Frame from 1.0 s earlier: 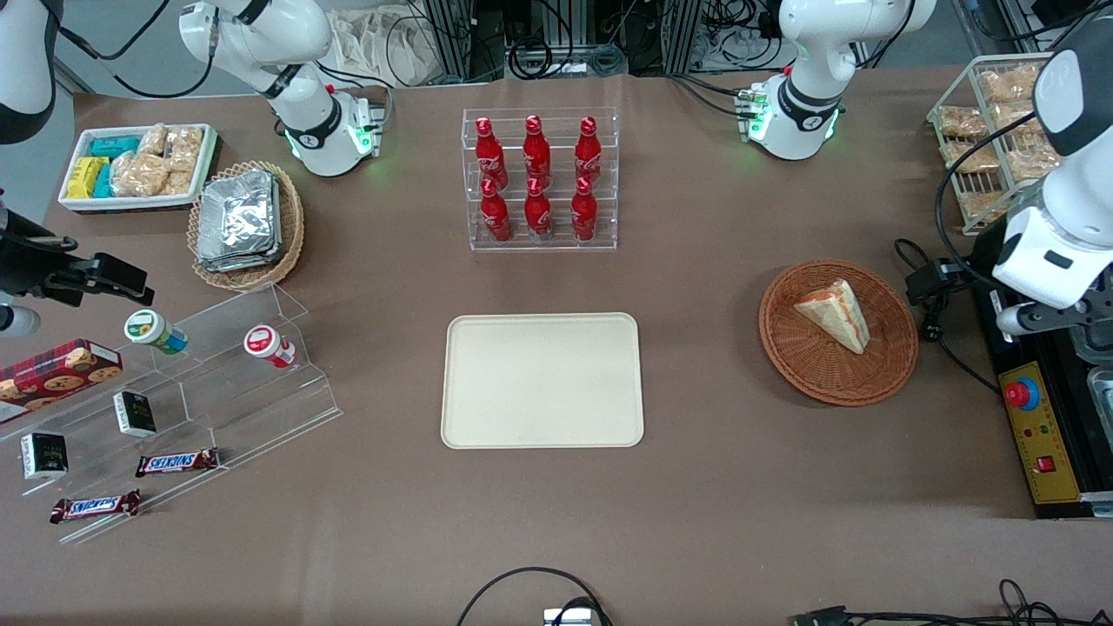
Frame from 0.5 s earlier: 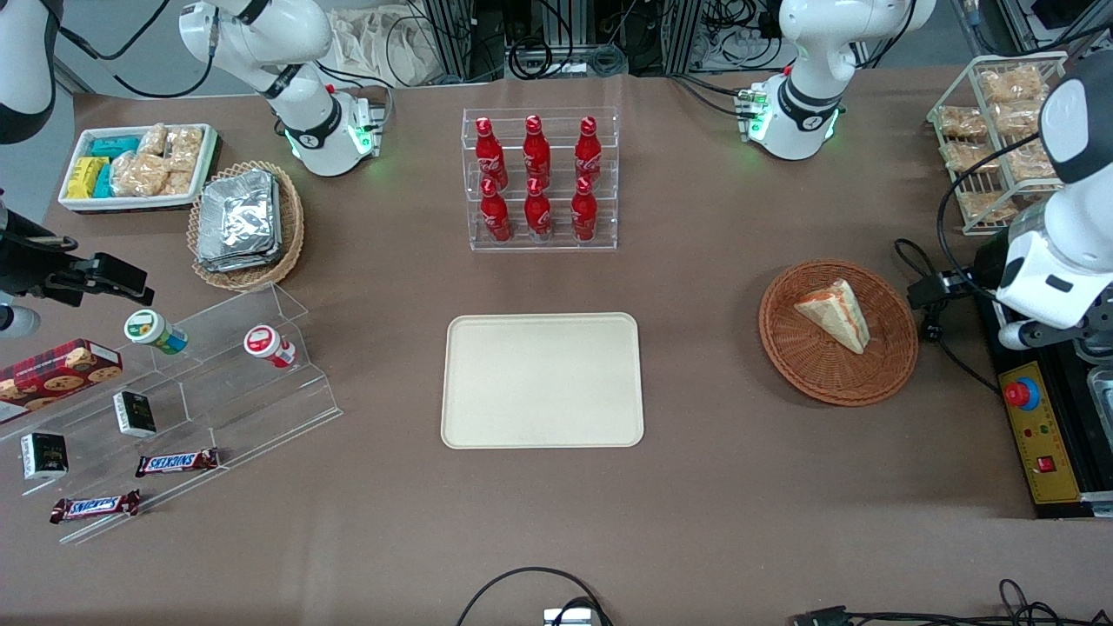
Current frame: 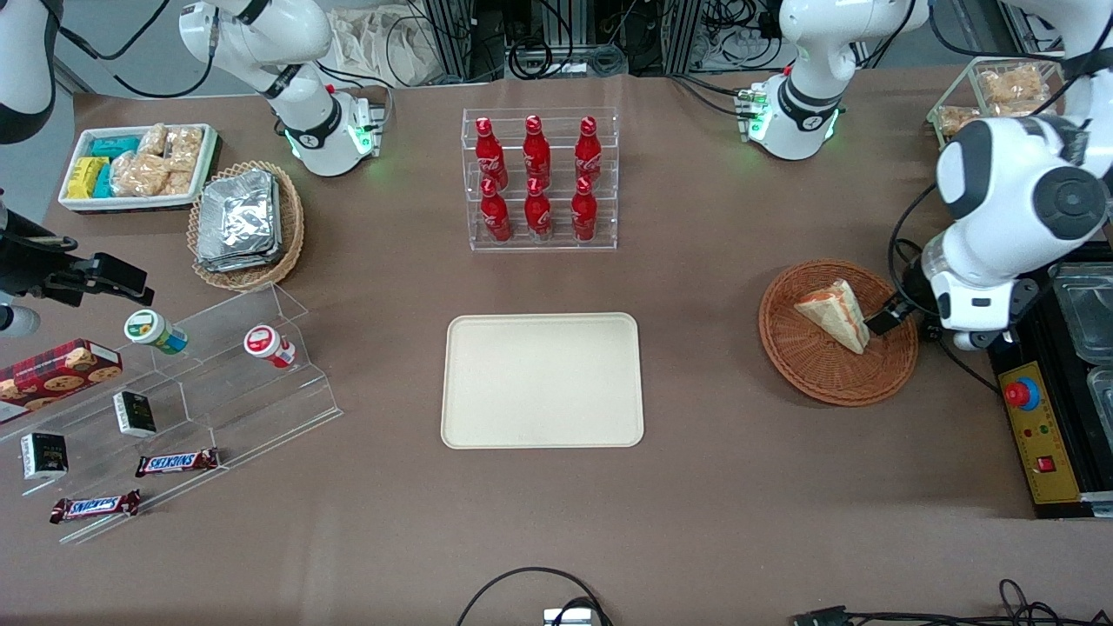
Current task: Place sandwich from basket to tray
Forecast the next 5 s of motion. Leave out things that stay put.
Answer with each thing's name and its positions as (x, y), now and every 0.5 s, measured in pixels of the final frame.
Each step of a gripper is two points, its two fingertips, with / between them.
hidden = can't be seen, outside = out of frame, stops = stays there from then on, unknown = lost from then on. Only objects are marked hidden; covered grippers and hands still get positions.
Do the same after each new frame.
triangular sandwich: (837, 315) (837, 315) (837, 315) (837, 314) (847, 312) (872, 322) (722, 358) hidden hidden hidden hidden
gripper: (872, 323)/(907, 287) (849, 318)/(877, 280) (837, 313)/(860, 276) (834, 314)/(851, 283) (843, 311)/(849, 299) (880, 317)/(887, 307) (712, 352)/(723, 347) (625, 370)/(636, 368) (611, 359)/(623, 357) (611, 362)/(658, 355) (719, 329)/(774, 314)

